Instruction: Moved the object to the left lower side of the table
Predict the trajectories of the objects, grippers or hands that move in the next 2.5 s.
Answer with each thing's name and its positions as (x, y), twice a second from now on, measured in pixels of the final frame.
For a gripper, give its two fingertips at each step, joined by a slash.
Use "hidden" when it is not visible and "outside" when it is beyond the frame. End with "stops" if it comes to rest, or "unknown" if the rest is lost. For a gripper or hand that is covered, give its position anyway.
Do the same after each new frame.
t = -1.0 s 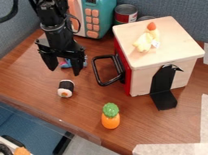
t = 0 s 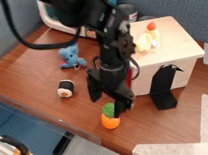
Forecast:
toy pineapple: (110, 116) (108, 113) (93, 94) (52, 64) (37, 69) (32, 71)
black robot gripper: (94, 102)/(116, 117) (98, 109)/(115, 120) (83, 91)/(99, 98) (41, 63)/(60, 65) (27, 69)/(44, 70) (15, 71)/(37, 71)

